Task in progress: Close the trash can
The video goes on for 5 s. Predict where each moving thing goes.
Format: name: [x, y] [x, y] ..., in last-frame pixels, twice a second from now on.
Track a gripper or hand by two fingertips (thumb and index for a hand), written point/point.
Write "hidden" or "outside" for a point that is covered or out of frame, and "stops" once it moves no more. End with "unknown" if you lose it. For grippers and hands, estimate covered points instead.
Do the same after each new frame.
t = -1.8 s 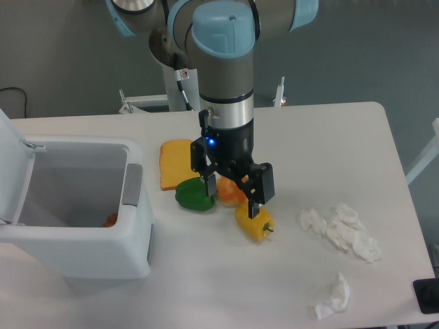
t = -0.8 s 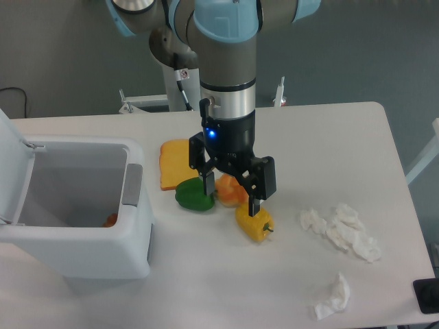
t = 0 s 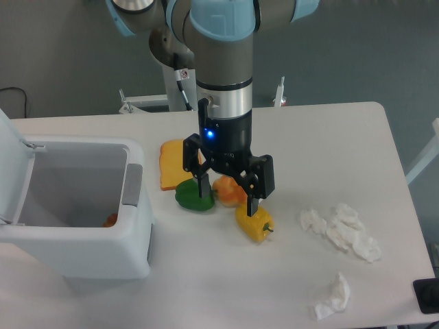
gripper: [250, 214]/[205, 196] [247, 216]/[201, 200] [234, 219]/[190, 201] [229, 218]/[184, 202] [219, 221]/[173, 207] [219, 217]/[169, 206] [214, 208]/[160, 201] [184, 195]/[126, 188] [158, 175]/[96, 164] [115, 147]/[49, 127] [80, 119]/[11, 91]

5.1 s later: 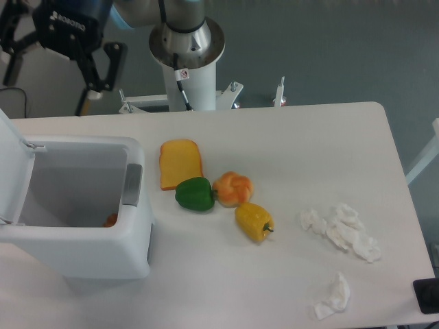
gripper: [76, 115]/[8, 86] [38, 79]/outside outside outside outside outside outside outside outside outside outside

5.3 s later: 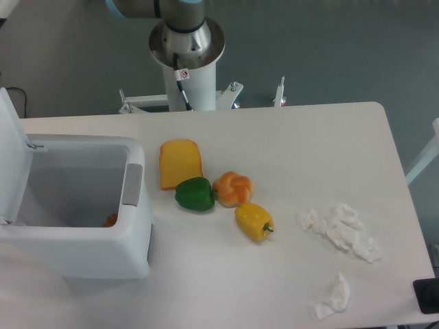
white trash can lid: [10, 158] [23, 159] [32, 171] [42, 175] [50, 179] [56, 181] [59, 183] [62, 184] stops
gripper: outside outside [36, 144]/outside [61, 154]/[5, 131] [80, 162]/[24, 143] [91, 173]/[37, 154] [106, 180]/[53, 162] [114, 184]/[61, 167] stops

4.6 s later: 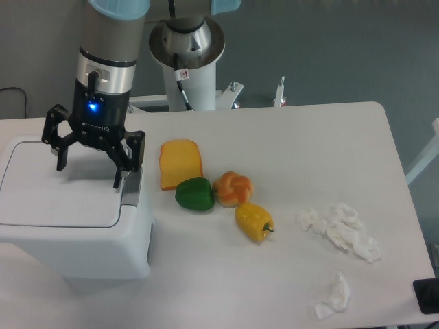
gripper: [114, 185]/[62, 169] [114, 185]/[63, 169] [115, 187]/[63, 171] [115, 188]/[63, 172] [115, 188]/[64, 172] [116, 189]/[65, 173] [119, 187]/[67, 171] [181, 184]/[126, 175] [229, 187]/[177, 177] [252, 189]/[202, 181] [263, 188]/[213, 181]

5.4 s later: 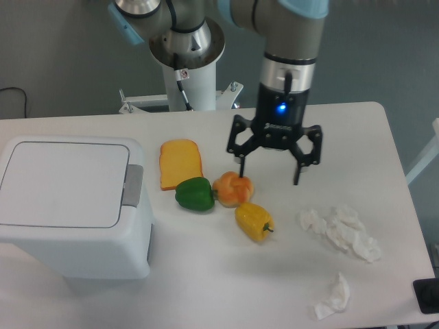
human hand: outside outside outside outside [78, 276]/[104, 228] [79, 259]/[104, 208] [80, 234]/[104, 177] [77, 219]/[111, 170] [81, 223]/[111, 172] [85, 230]/[110, 174] [88, 237]/[115, 182]
gripper: [294, 182]/[244, 175] [333, 172]/[283, 163] [347, 165]/[297, 155] [356, 161]/[308, 149] [351, 162]/[303, 149] [354, 159]/[306, 147] [357, 151]/[309, 141] [353, 153]/[306, 142] stops

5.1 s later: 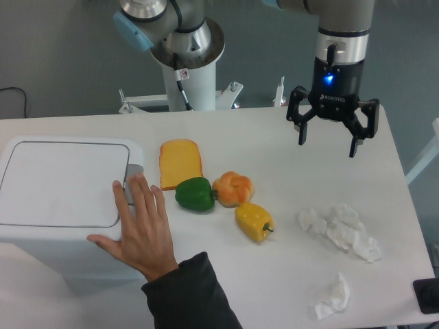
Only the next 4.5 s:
white trash can lid: [63, 184] [42, 177] [22, 170] [14, 166] [50, 173] [124, 183] [209, 193] [236, 199] [213, 212] [166, 215]
white trash can: [75, 207] [75, 207] [74, 207] [76, 206] [87, 205] [102, 204] [119, 204] [114, 220] [84, 248] [49, 251]
human hand: [89, 238]/[116, 182] [81, 244]/[97, 193] [73, 249]/[78, 204] [72, 257]/[70, 218] [95, 273]/[97, 245] [133, 270]/[141, 257] [175, 262]/[191, 264] [183, 267]/[206, 273] [163, 292]/[185, 296] [96, 310]/[129, 301]
gripper: [350, 155]/[303, 144] [350, 156]/[303, 144] [350, 156]/[303, 145] [350, 157]/[303, 145] [350, 156]/[303, 144] [350, 155]/[303, 144] [349, 148]/[301, 137] [330, 157]/[284, 144] [311, 163]/[267, 148] [297, 163]/[255, 147]

